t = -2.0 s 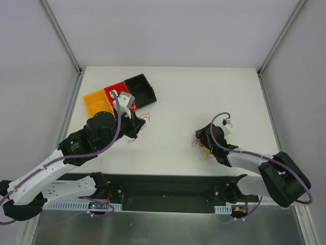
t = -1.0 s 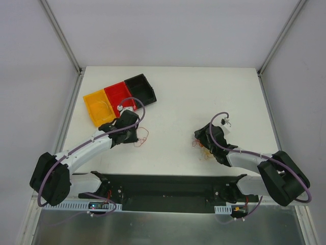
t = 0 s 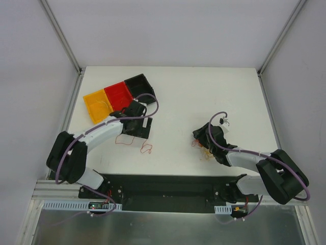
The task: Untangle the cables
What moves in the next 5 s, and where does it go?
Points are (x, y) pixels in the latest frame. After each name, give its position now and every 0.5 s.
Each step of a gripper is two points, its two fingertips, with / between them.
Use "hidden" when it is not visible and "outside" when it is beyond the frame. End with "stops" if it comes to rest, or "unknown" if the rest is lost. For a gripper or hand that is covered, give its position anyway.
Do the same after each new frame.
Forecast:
red cable: (137, 142) (138, 142) (144, 138) (149, 107) (127, 88) (128, 90) (124, 92) (118, 92) (125, 97) (124, 98) (122, 98)
robot's left gripper: (129, 133)/(146, 137) (134, 140)/(149, 144) (145, 139)/(146, 139) (139, 102)/(140, 102) (116, 73)/(116, 73) (110, 78)/(111, 78) (97, 75)/(98, 75) (97, 76)/(97, 76) (125, 88)/(126, 88) (135, 95)/(135, 95) (119, 92)/(119, 93)

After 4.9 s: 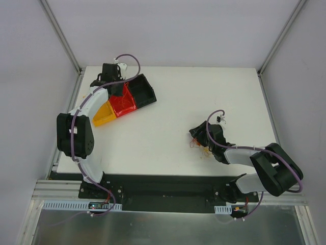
orange-yellow cable: (205, 147) (205, 147) (205, 147) (205, 147) (205, 147) (207, 142) (211, 128) (250, 102) (211, 92) (179, 140) (175, 152)
red cable: (197, 142) (197, 142) (197, 142) (197, 142) (197, 142) (196, 142) (193, 141) (210, 179) stops
yellow cable: (204, 146) (204, 146) (204, 146) (204, 146) (203, 145) (201, 143) (198, 139) (206, 183) stops
white cable: hidden hidden hidden (196, 136) (196, 136) (195, 135) (194, 134) (209, 169) (212, 172) stops
robot's left gripper: (120, 92)/(120, 92) (119, 101)/(119, 101) (115, 98)/(125, 95) (132, 96)/(144, 96) (174, 131)/(183, 136) (175, 132)/(184, 137) (171, 124)/(180, 131) (164, 115)/(174, 124) (153, 108)/(166, 116) (139, 96)/(155, 103) (156, 109)/(167, 114)
robot's right gripper: (190, 131)/(196, 135) (190, 130)/(196, 135) (190, 131)/(196, 135) (190, 131)/(199, 134) (210, 140)/(220, 144) (214, 148)/(214, 148) (224, 119)/(224, 119) (260, 105)/(260, 105) (231, 78)/(231, 78) (175, 134)/(175, 134) (197, 148)/(208, 150)

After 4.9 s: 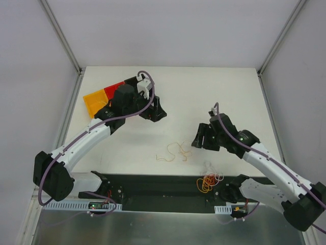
red cable: (210, 181) (210, 181) (212, 173) (220, 141) (218, 141) (215, 142) stops
yellow cable: (205, 185) (205, 185) (210, 177) (220, 146) (217, 146) (215, 145) stops
white cable: (212, 172) (213, 173) (214, 169) (220, 141) (219, 140) stops
robot's left gripper: (155, 108)/(167, 114) (166, 119)/(176, 124) (175, 142)/(184, 146) (173, 142)/(184, 148) (170, 142)/(183, 154) (170, 146)/(185, 154) (169, 155)/(185, 155) (174, 152)/(186, 151) (163, 154)/(181, 150) (170, 160)/(186, 153) (176, 157)/(182, 154)
robot's right gripper: (193, 145)/(203, 147) (206, 172)/(216, 174) (209, 165)/(209, 165) (216, 132)/(228, 134) (216, 103)/(228, 110) (225, 107)/(235, 113) (225, 107)/(235, 114) (224, 106)/(233, 112) stops

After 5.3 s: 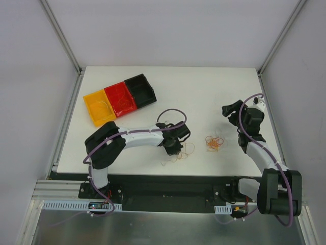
orange-yellow cable: (180, 153) (171, 116) (154, 85) (144, 85) (141, 88) (138, 92) (137, 94) hidden hidden (137, 94) (137, 94)
red cable: (214, 142) (214, 142) (214, 142) (214, 142) (214, 142) (214, 142) (214, 142) (213, 142) (205, 142) (195, 140) (214, 116)
yellow cable: (213, 145) (213, 145) (213, 145) (213, 145) (213, 145) (213, 145) (213, 145) (212, 145) (206, 145) (199, 144) (212, 134)
white cable: (218, 140) (218, 140) (218, 140) (218, 140) (218, 140) (218, 140) (218, 140) (216, 140) (210, 141) (200, 143) (212, 142)
robot's left gripper: (177, 153)/(177, 153) (161, 117)/(161, 116) (151, 83)/(151, 83) (142, 85)/(142, 85) (136, 91)/(136, 91) (130, 88)/(136, 86) (132, 83)/(142, 81) (166, 112)/(175, 114) (173, 115)/(179, 118) (182, 132)/(187, 133) (180, 125)/(186, 128)
robot's right gripper: (224, 107)/(232, 113) (223, 107)/(232, 114) (222, 109)/(230, 116) (221, 109)/(229, 116) (221, 108)/(228, 115) (220, 108)/(228, 114) (220, 111)/(228, 117) (220, 135)/(228, 142) (198, 145)/(200, 146) (191, 146)/(191, 146) (211, 114)/(211, 114)

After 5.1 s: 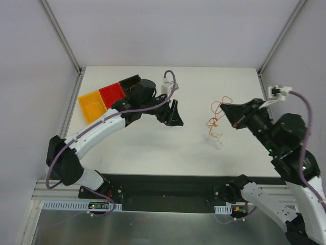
red cable: (218, 111) (217, 108) (227, 97) (236, 78) (212, 79) (169, 127) (159, 131) (158, 133) stops
yellow cable: (214, 132) (203, 132) (208, 138) (213, 152) (194, 166) stops
white cable: (215, 141) (204, 142) (205, 153) (210, 168) (204, 172) stops
robot's left gripper: (178, 119)/(184, 123) (168, 109)/(177, 116) (168, 109)/(176, 115) (171, 109)/(178, 116) (169, 106)/(175, 115) (122, 88)/(140, 93) (128, 93)/(144, 95) (142, 105)/(156, 104) (158, 119)/(172, 124) (155, 131)/(166, 134) (158, 136)/(159, 137)
robot's right gripper: (221, 105)/(221, 105) (220, 104)/(220, 104) (268, 57)/(268, 57) (247, 39)/(247, 39) (231, 45)/(231, 45) (179, 103)/(179, 103) (163, 130)/(167, 130) (180, 93)/(189, 96) (185, 98)/(193, 101) stops

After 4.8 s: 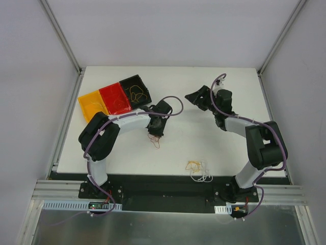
red cable: (155, 138) (156, 129) (124, 98) (122, 99) (120, 99) (119, 100) hidden hidden hidden hidden hidden
yellow cable: (194, 166) (194, 166) (194, 166) (194, 166) (194, 166) (194, 166) (194, 166) (194, 166) (194, 166) (194, 133) (191, 146)
white cable: (202, 173) (202, 173) (202, 173) (202, 173) (202, 173) (202, 173) (202, 173) (202, 173) (203, 169) (205, 127) (203, 142)
robot's left gripper: (158, 136)/(160, 137) (157, 126)/(157, 127) (127, 97)/(128, 97) (118, 95)/(118, 94) (110, 96)/(120, 91) (134, 96)/(145, 95) (160, 106)/(169, 107) (164, 109)/(172, 109) (164, 108)/(173, 109) (165, 109)/(173, 110) (169, 111)/(176, 111)
robot's right gripper: (186, 96)/(193, 100) (187, 97)/(193, 101) (189, 96)/(195, 100) (192, 96)/(197, 101) (192, 96)/(197, 101) (177, 107)/(184, 110) (193, 135)/(203, 138) (207, 171)/(216, 174) (208, 167)/(208, 167) (207, 126)/(208, 126) (207, 142)/(216, 143)

